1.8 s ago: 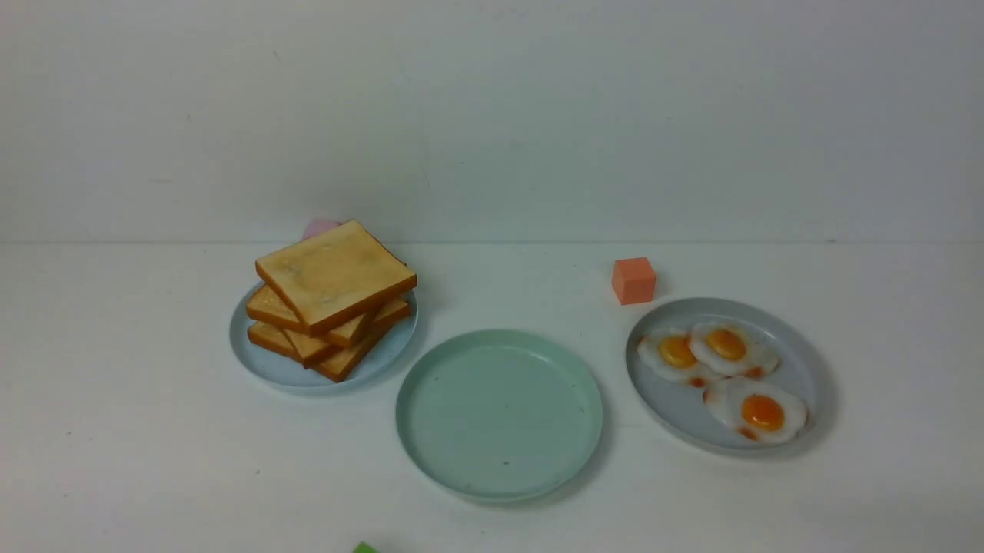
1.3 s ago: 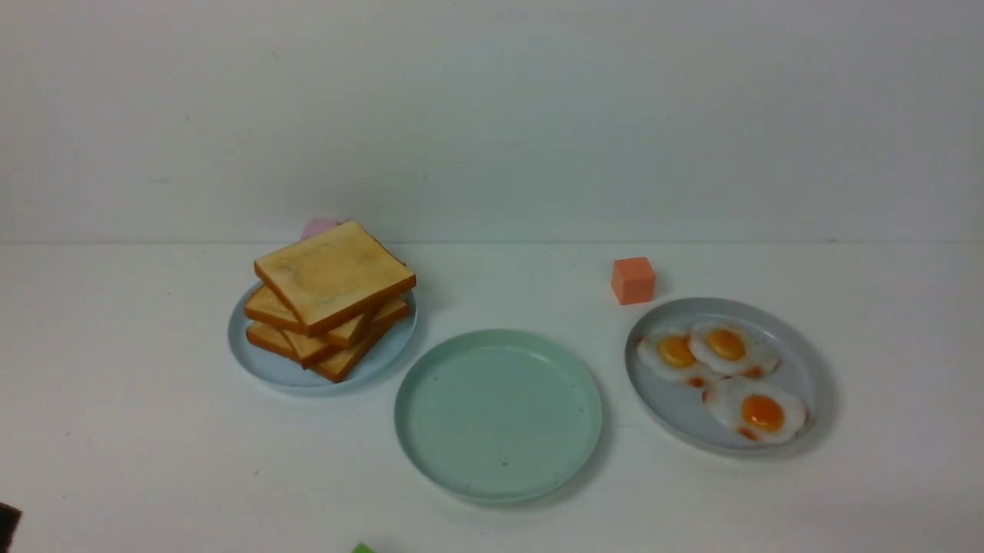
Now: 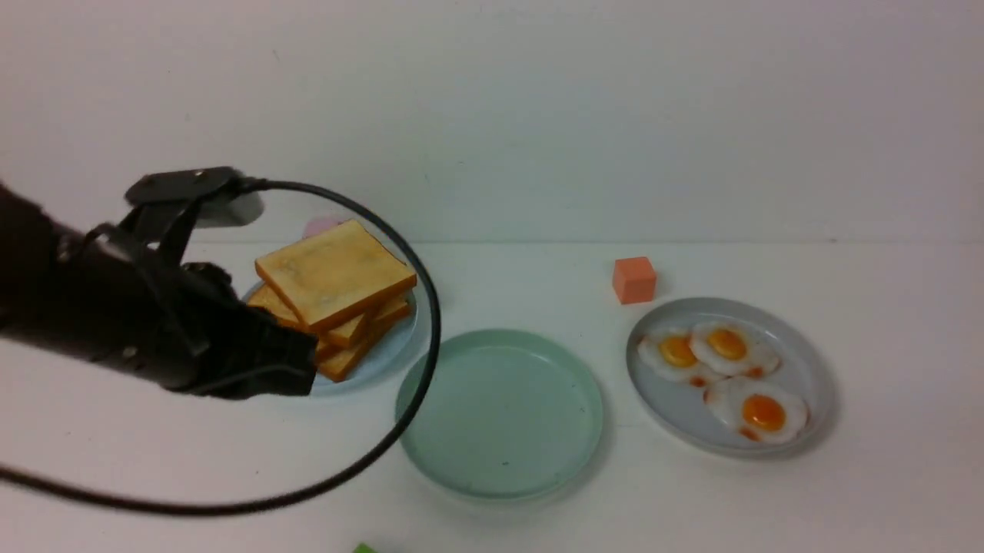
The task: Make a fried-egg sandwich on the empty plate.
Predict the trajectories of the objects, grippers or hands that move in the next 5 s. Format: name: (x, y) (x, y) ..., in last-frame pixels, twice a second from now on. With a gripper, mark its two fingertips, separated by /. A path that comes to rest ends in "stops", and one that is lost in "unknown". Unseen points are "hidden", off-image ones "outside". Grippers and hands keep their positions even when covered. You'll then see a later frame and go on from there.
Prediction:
toast slice: (335, 276) (335, 276) (335, 276) (335, 276) (349, 236) (376, 224) (455, 330) (503, 401) (504, 413) stops
robot's left gripper: (302, 382)/(302, 382) (371, 328)/(371, 328) (329, 296)/(337, 302) (325, 291)/(354, 321) (330, 292)/(346, 306) (418, 249)/(426, 257) (503, 421)/(509, 431) (496, 405)/(519, 442) (422, 218)/(424, 220) (87, 482)/(87, 482) (22, 484)/(22, 484)
robot's right gripper: outside outside outside (971, 517)/outside (970, 517)/outside outside outside outside (817, 412)/(846, 391) (725, 344)/(766, 324) (705, 359)/(754, 323)

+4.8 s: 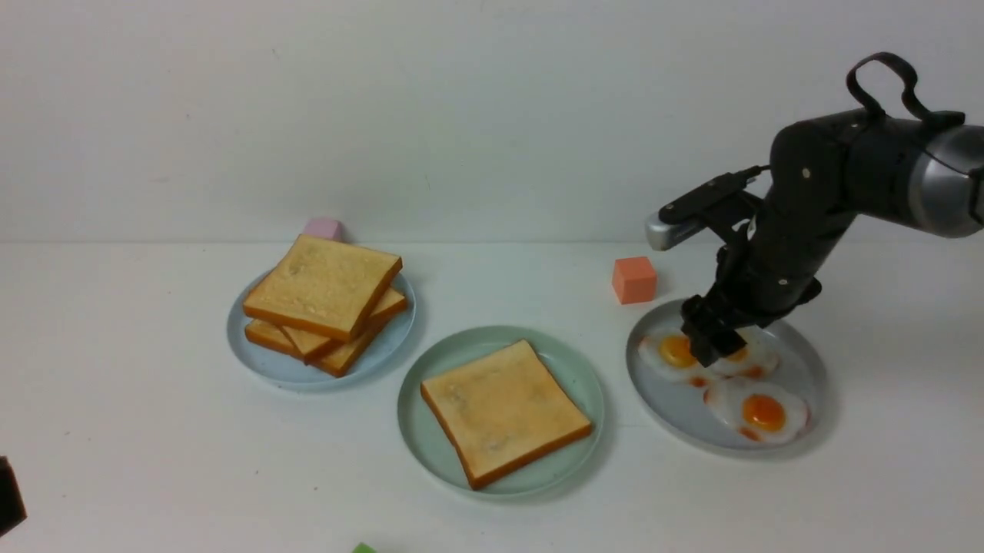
fried egg: (733, 349) (733, 350) (731, 347) (747, 324) (734, 316) (681, 344) (678, 348) (676, 350) (674, 351) (666, 354) (657, 356)
fried egg: (756, 410) (753, 410) (747, 412) (747, 412) (747, 412) (747, 412) (747, 412) (747, 412) (746, 411) (741, 410) (732, 409)
grey plate: (729, 375) (724, 373) (723, 373) (723, 373) (723, 373) (723, 373) (723, 373) (723, 373) (721, 372) (715, 372) (706, 372)
robot's left gripper: (11, 480)/(11, 480) (22, 481)/(22, 481) (21, 479)/(21, 479) (22, 481)/(22, 481) (24, 490)/(24, 490) (22, 489)/(22, 489) (21, 502)/(21, 502) (19, 500)/(20, 501) (28, 497)/(28, 498) stops
robot's right gripper: (701, 356)/(751, 320) (695, 373)/(740, 340) (699, 370)/(731, 345) (737, 324)/(742, 319) (753, 280)/(757, 276) (732, 260)/(734, 259) (713, 313)/(718, 309) (690, 341)/(740, 332) (677, 350)/(723, 352) (667, 344)/(702, 347) (680, 346)/(690, 346)

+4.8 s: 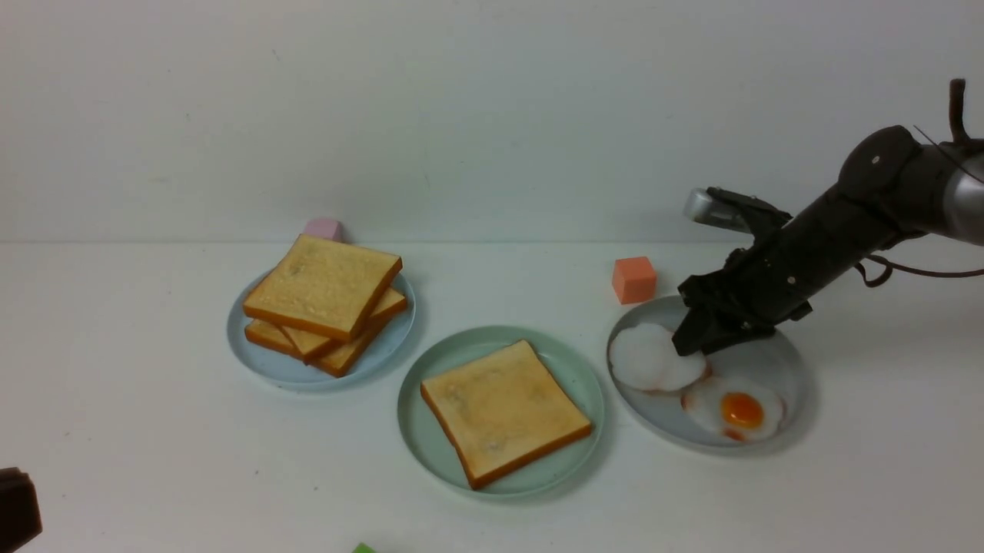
fried egg: (658, 356) (657, 355) (671, 313) (581, 338) (547, 355) (541, 349) (532, 370) (524, 392) (515, 413) stops
robot's left gripper: (28, 497)/(29, 499) (27, 495)/(29, 497) (22, 486)/(24, 489) (2, 479)/(4, 482) (2, 480)/(5, 483) (5, 483)/(9, 487) (13, 504)/(17, 508) (20, 513)/(24, 518) (28, 524)/(32, 529) (203, 505)/(203, 505) (317, 301)/(317, 301)
robot's right gripper: (677, 346)/(693, 347) (682, 343)/(690, 343) (744, 255)/(753, 254) (593, 305)/(602, 297) (549, 336)/(557, 327) (543, 331)/(550, 322) (543, 339)/(550, 329) (533, 358)/(541, 348) (461, 396)/(513, 356) (626, 300)/(635, 294) (892, 385)/(892, 385)

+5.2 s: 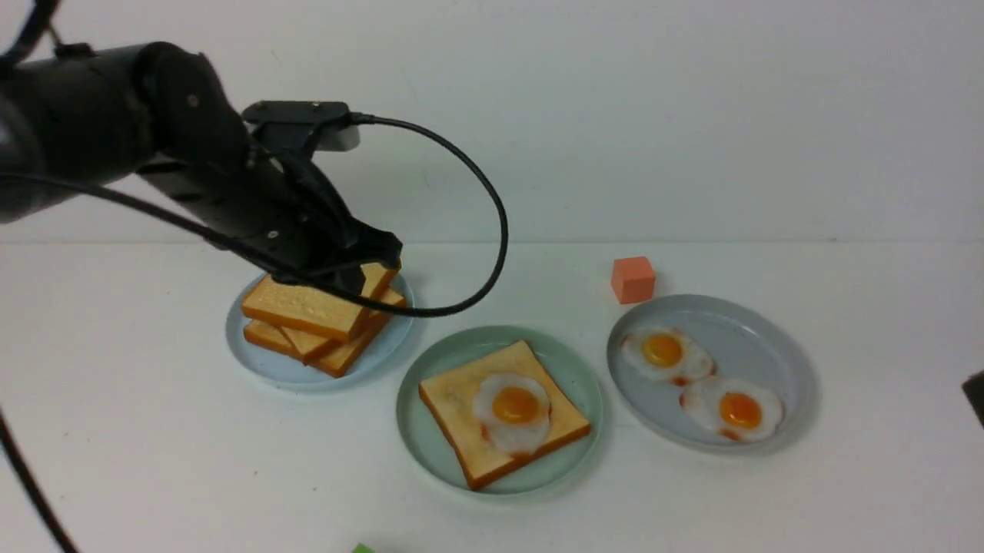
toast slice: (324, 287) (324, 287) (323, 282) (351, 282) (424, 330) (492, 384) (495, 403) stops
robot's left gripper: (358, 289)/(358, 289) (353, 283)/(386, 293) (361, 293)/(370, 295) (371, 255)/(373, 256) (504, 392)/(505, 393) (527, 404)/(527, 404) (528, 424)/(532, 430) (517, 350)/(545, 382) (157, 349)/(157, 349) outside outside
robot's right gripper: (976, 396)/(977, 395) outside outside outside outside outside outside outside outside outside outside

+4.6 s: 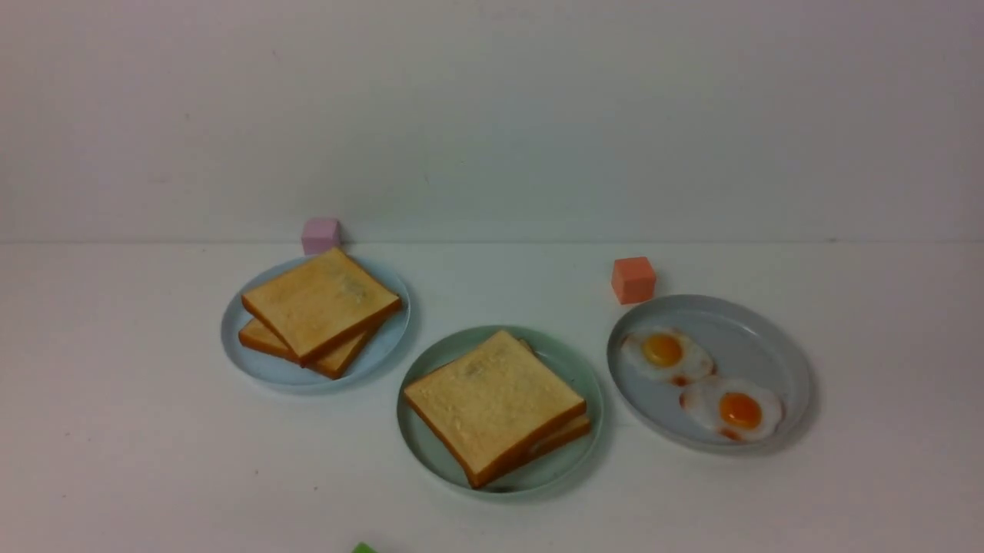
robot's left gripper: outside outside outside outside outside (18, 548)/(18, 548) outside stops

